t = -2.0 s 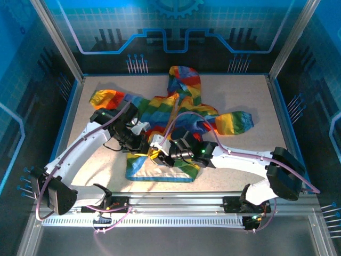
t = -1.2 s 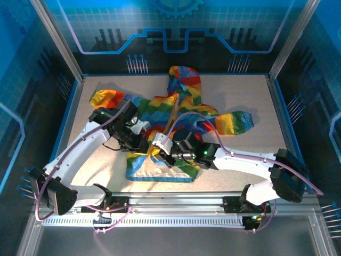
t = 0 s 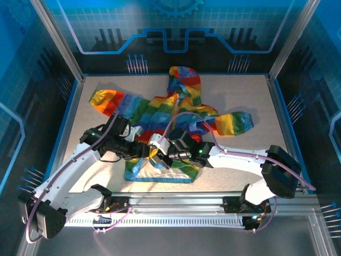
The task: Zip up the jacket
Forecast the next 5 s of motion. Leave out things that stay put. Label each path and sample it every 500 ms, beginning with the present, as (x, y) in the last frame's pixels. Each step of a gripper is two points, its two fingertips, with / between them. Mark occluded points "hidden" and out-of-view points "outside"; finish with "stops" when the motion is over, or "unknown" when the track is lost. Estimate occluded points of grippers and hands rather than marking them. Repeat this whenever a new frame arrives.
robot's left gripper: (144, 156)/(149, 155) (147, 155)/(147, 155) (146, 152)/(146, 152) (144, 152)/(144, 152) (143, 153)/(143, 153) (142, 154)/(142, 154) (141, 156)/(141, 156) (141, 157)/(141, 157) (139, 159)/(139, 159) (138, 161)/(138, 161) (138, 162)/(138, 162)
robot's right gripper: (152, 156)/(152, 156) (151, 156)/(151, 156) (149, 154)/(150, 154) (149, 153)/(149, 153) (150, 151)/(150, 151) (151, 149)/(151, 149) (153, 145)/(153, 145) (155, 140)/(155, 140) (155, 137)/(155, 136) (157, 134)/(157, 133) (163, 127)/(163, 127)

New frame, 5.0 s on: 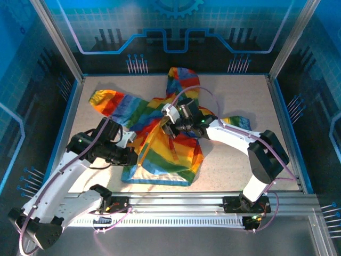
robot's left gripper: (138, 162)/(138, 162) (137, 162)/(137, 162) (137, 162)/(137, 162) (135, 163)/(135, 163) (134, 163)/(134, 163) (132, 163)/(132, 163) (132, 165)/(132, 165) (137, 165)/(137, 165) (141, 164)/(141, 164) (146, 162)/(146, 162) (139, 158)/(144, 156)
robot's right gripper: (162, 128)/(163, 127) (168, 119)/(168, 119) (170, 113)/(170, 113) (173, 109)/(173, 109) (174, 105)/(174, 105) (178, 97)/(179, 97) (180, 91)/(180, 91) (181, 87)/(181, 87) (182, 87)/(182, 87) (184, 85)/(185, 85) (186, 86)/(192, 85)

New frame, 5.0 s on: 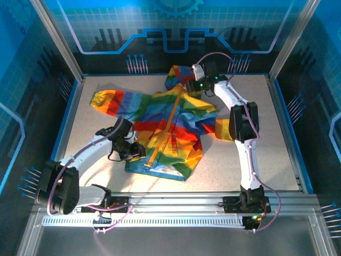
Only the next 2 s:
robot's left gripper: (138, 158)/(144, 156) (133, 129)/(145, 129) (123, 113)/(140, 115) (106, 128)/(124, 127) (106, 125)/(124, 122)
robot's right gripper: (187, 86)/(192, 85) (199, 94)/(207, 91) (219, 120)/(237, 117) (230, 126)/(249, 127) (226, 125)/(245, 125)

